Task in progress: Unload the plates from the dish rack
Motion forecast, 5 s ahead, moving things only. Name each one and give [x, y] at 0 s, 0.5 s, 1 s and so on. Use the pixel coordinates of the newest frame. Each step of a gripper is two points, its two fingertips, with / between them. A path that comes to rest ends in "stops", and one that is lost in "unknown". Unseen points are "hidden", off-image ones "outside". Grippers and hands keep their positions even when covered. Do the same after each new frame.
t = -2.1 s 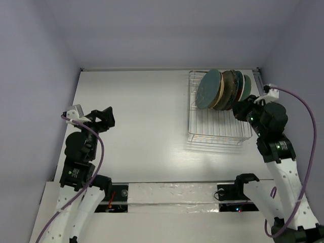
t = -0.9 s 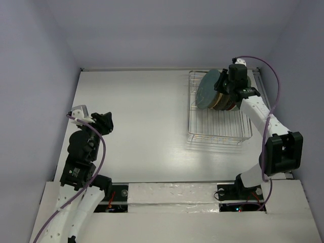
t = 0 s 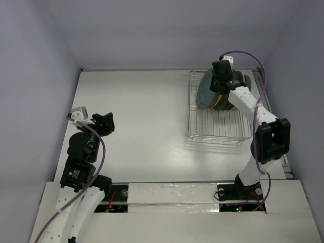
plain dark teal plate: [208, 89] [208, 76] [158, 86] [127, 102] [121, 109] stops
tan plate with bird design: [215, 90] [215, 90] [215, 90] [215, 90] [215, 90] [215, 90] [215, 90] [215, 90] [216, 89] [218, 77] [181, 78]
right gripper: [211, 88]/[214, 77] [214, 85]/[218, 76] [168, 87]/[171, 83] [138, 101]/[141, 97] [131, 110]/[135, 105] [161, 101]/[167, 91] [200, 87]/[208, 72] [209, 88]/[213, 75] [211, 84]/[213, 76] [220, 79]/[222, 73] [193, 83]/[196, 78]

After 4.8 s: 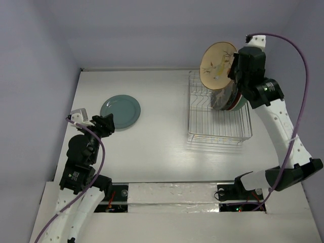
tan plate with bird design: [219, 66] [142, 92] [128, 103] [120, 111] stops
grey reindeer plate: [223, 90] [223, 90] [223, 90] [223, 90] [223, 90] [223, 90] [223, 90] [226, 88] [187, 78] [140, 94] [123, 109]
right gripper: [228, 76]/[231, 70] [156, 91]/[158, 88] [141, 102]/[144, 100] [129, 108]/[137, 110] [181, 96]/[189, 90] [221, 89]/[226, 76] [222, 92]/[226, 81] [227, 88]/[230, 81] [195, 80]/[198, 79] [151, 95]/[154, 97] [130, 109]/[137, 112]

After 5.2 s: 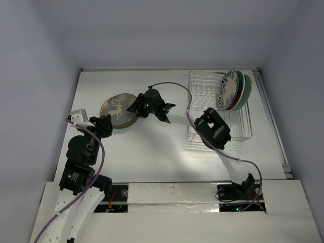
white plate with blue floral rim: [228, 90] [228, 90] [228, 90] [228, 90] [227, 90] [228, 82] [193, 76] [131, 92] [122, 105] [123, 108] [123, 109]
right gripper: [127, 110]/[136, 114] [160, 104]/[168, 103] [193, 98]/[200, 91] [227, 93]/[232, 79] [226, 93]/[229, 83] [227, 89]/[230, 82] [198, 85]/[201, 82] [141, 96]/[144, 96] [131, 108]/[134, 108] [127, 110]/[137, 112] [161, 102]/[172, 99]

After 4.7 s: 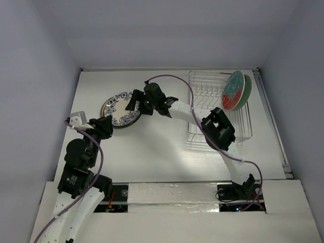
red and teal plate: [233, 91] [233, 91] [233, 91] [233, 91] [235, 89] [207, 67] [139, 99] [131, 103] [123, 107] stops
left gripper: [94, 119]/[111, 115] [92, 120]/[109, 116] [92, 120]/[110, 116] [93, 120]/[111, 116] [93, 120]/[111, 116] [94, 119]/[112, 116] [95, 119]/[112, 115] [94, 119]/[111, 116] [93, 120]/[110, 116] [101, 119]/[110, 118] [105, 120]/[112, 120]
right gripper: [125, 109]/[139, 112] [184, 98]/[193, 91] [231, 88]/[236, 74] [233, 91]/[236, 80] [234, 90]/[236, 83] [218, 81]/[221, 75] [151, 100]/[154, 100] [151, 102]/[157, 104] [150, 104]/[159, 107] [215, 95]/[221, 85] [238, 94]/[241, 82]

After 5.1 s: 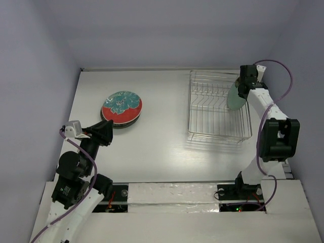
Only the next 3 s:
light green plate with flower: [239, 92] [244, 92] [189, 97] [134, 101] [123, 104] [122, 107] [122, 107]
right gripper: [239, 95]/[241, 83] [242, 95]/[244, 89] [193, 99]/[195, 96] [144, 104]/[147, 104] [133, 108]/[136, 109] [130, 110]/[141, 115] [164, 111]/[169, 113]

